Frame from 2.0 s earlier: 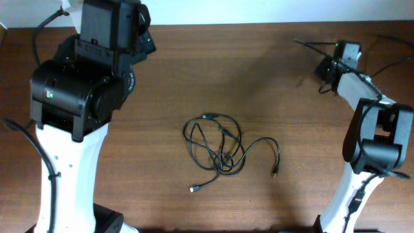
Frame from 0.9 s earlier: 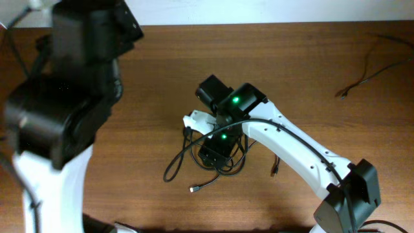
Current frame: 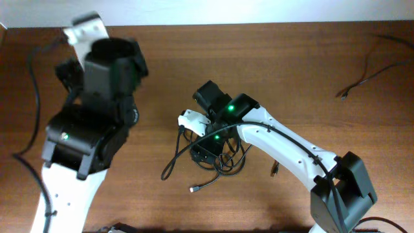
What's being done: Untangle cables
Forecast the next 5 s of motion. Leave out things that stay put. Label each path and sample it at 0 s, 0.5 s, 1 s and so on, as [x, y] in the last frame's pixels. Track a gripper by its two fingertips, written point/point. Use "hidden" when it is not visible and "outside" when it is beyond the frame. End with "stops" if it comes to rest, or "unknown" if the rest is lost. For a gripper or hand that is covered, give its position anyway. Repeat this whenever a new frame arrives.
black cable with silver plug: [217, 150] [217, 142] [253, 113] [265, 100] [265, 100] [267, 109] [330, 87] [312, 81] [271, 113] [222, 170] [222, 170]
thin black cable: [232, 145] [238, 138] [247, 112] [252, 96] [252, 98] [249, 105] [133, 87] [119, 90] [112, 92] [126, 74] [171, 97]
robot's left gripper: [77, 63]/[123, 48] [135, 81]/[173, 74] [190, 63]/[222, 69] [199, 79]/[214, 100] [199, 80]/[217, 108] [212, 101]/[212, 101] [82, 94]/[82, 94] [72, 95]/[72, 95] [76, 94]/[76, 94] [103, 48]/[103, 48] [260, 9]/[260, 9]
robot's right gripper: [194, 159]/[203, 139] [214, 129]/[214, 129] [266, 51]/[266, 51] [283, 38]/[283, 38] [276, 47]/[276, 47] [284, 49]/[284, 49] [410, 30]/[410, 30] outside [267, 50]/[267, 50] [251, 56]/[288, 44] [313, 54]/[368, 41]

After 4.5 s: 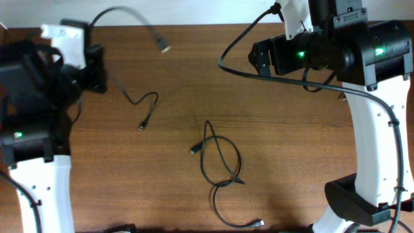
thin black cable: [126, 74] [171, 97] [216, 119] [243, 133] [243, 133] [243, 133] [243, 133] [243, 133] [253, 132] [304, 129] [354, 126]
robot's left gripper: [103, 48]/[103, 48] [260, 9]/[260, 9] [260, 35]/[290, 42] outside [105, 2]/outside [89, 9]/[141, 5] [85, 13]/[137, 9] [86, 17]/[137, 13] [86, 17]/[137, 13] [86, 18]/[137, 14] [83, 18]/[134, 14]
robot's right gripper: [251, 56]/[288, 44] [313, 54]/[368, 41] [315, 55]/[370, 42] [265, 37]/[296, 57] [245, 78]/[251, 104] [238, 110]/[249, 131] [239, 120]/[253, 139] [245, 126]/[251, 134] [253, 126]/[253, 126] [302, 48]/[302, 48] outside

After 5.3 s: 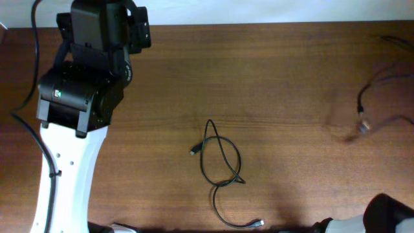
thin black cable: [385, 124] [373, 131] [362, 138] [353, 144] [353, 144] [353, 144] [353, 144] hidden hidden hidden hidden
robot's left gripper: [80, 17]/[131, 13] [80, 18]/[131, 14] [82, 25]/[132, 22] [82, 25]/[132, 22] [81, 24]/[132, 22] [82, 25]/[133, 23] [82, 23]/[133, 22] [82, 24]/[133, 23] [82, 25]/[133, 24] [83, 26]/[133, 25] [89, 31]/[138, 32]
robot's right gripper: outside outside [413, 108]/[413, 108] [370, 79]/[394, 98] outside [355, 71]/[390, 88] [301, 112]/[311, 140] [300, 128]/[300, 128] [411, 82]/[411, 82] outside outside

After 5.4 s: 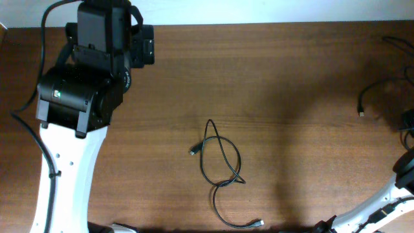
black USB cable: [389, 72] [389, 72] [389, 72] [389, 73] [389, 74] [389, 74] [387, 75] [387, 75] [387, 75] [385, 74] [379, 72]
robot's left gripper: [89, 31]/[139, 32] [89, 31]/[139, 32] [89, 31]/[139, 32] [91, 32]/[140, 33] [93, 35]/[142, 37] [93, 36]/[142, 38] [99, 37]/[147, 39] [99, 37]/[147, 40] [99, 37]/[147, 40] [99, 41]/[147, 44] [101, 43]/[148, 47]
robot's right gripper: [413, 129]/outside [406, 43]/outside [388, 53]/outside [394, 76]/outside outside [409, 72]/outside [413, 61]/[413, 61] outside [381, 54]/[409, 63] [409, 86]/[410, 86] [380, 65]/[380, 66]

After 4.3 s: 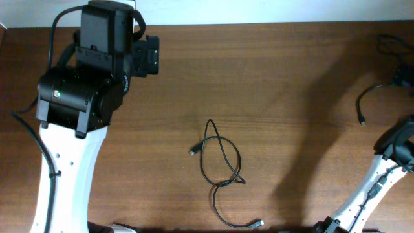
black USB cable: [387, 75] [381, 73] [374, 70] [372, 72] [371, 76] [370, 71] [379, 66] [392, 73] [390, 75] [387, 77] [378, 81]
robot's left gripper: [99, 41]/[147, 44] [101, 43]/[148, 47] [101, 43]/[148, 47] [96, 44]/[144, 47] [94, 41]/[143, 43] [95, 44]/[143, 47] [95, 44]/[143, 47] [95, 43]/[143, 46] [99, 44]/[147, 48] [107, 44]/[153, 48] [108, 46]/[153, 51]
robot's right gripper: [394, 79]/outside [385, 75]/[385, 75] [400, 27]/[400, 27] [365, 27]/[383, 18] [359, 76]/[383, 68] [373, 63]/[373, 63] outside outside [393, 55]/[393, 55] outside [398, 47]/[398, 47]

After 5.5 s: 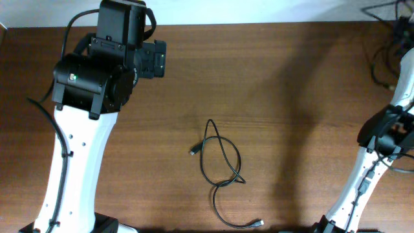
black cable with silver plug: [222, 170] [222, 170] [222, 170] [217, 143] [211, 116] [216, 97] [237, 87] [257, 78] [269, 73] stops
black USB cable: [389, 58] [380, 70] stops
robot's left gripper: [109, 47]/[154, 52] [113, 47]/[158, 52] [107, 36]/[152, 39] [100, 31]/[147, 33] [100, 34]/[147, 37] [169, 31]/[206, 38] [225, 39]/[254, 53] [264, 61]/[274, 92] [276, 72]/[279, 106] [275, 74]/[278, 106] [275, 79]/[277, 101]
robot's right gripper: [408, 25]/[408, 25] [369, 54]/[397, 60] outside [228, 131]/[254, 119] [231, 165]/[231, 165] [275, 48]/[276, 48] [285, 47]/[285, 46] [288, 47]/[288, 47] [284, 53]/[284, 53] [282, 54]/[282, 54] [283, 48]/[283, 48]

